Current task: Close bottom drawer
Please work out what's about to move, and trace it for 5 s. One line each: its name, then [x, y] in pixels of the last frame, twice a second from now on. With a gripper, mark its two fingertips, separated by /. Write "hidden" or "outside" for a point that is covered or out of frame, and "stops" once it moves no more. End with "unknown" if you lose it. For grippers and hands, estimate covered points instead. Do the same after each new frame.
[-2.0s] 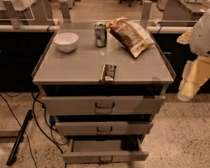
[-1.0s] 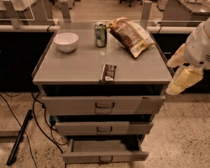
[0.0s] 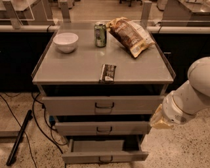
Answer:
robot gripper with yellow fingers: [151, 120]/[151, 124] [152, 123]/[152, 127] [151, 134]/[152, 138] [151, 149]/[151, 153] [151, 154]/[151, 158] [149, 153]/[150, 157] [144, 153]/[147, 156] [144, 154]/[146, 157] [145, 156]/[145, 158] [141, 158]/[142, 161] [132, 163]/[134, 166]

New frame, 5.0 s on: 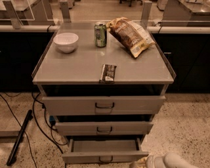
grey drawer with black handle: [105, 150] [105, 150] [105, 150] [105, 150] [105, 150] [105, 149] [105, 146] [105, 145] [105, 143] [105, 140] [105, 139]
robot gripper with yellow fingers: [132, 163]/[134, 166] [131, 164]/[133, 167] [131, 165]/[133, 167] [133, 162]/[133, 165] [131, 159]/[131, 162] [129, 157]/[129, 159] [126, 153]/[126, 155] [125, 151]/[125, 153] [123, 149]/[123, 151] [122, 147]/[122, 149] [120, 145]/[120, 148]

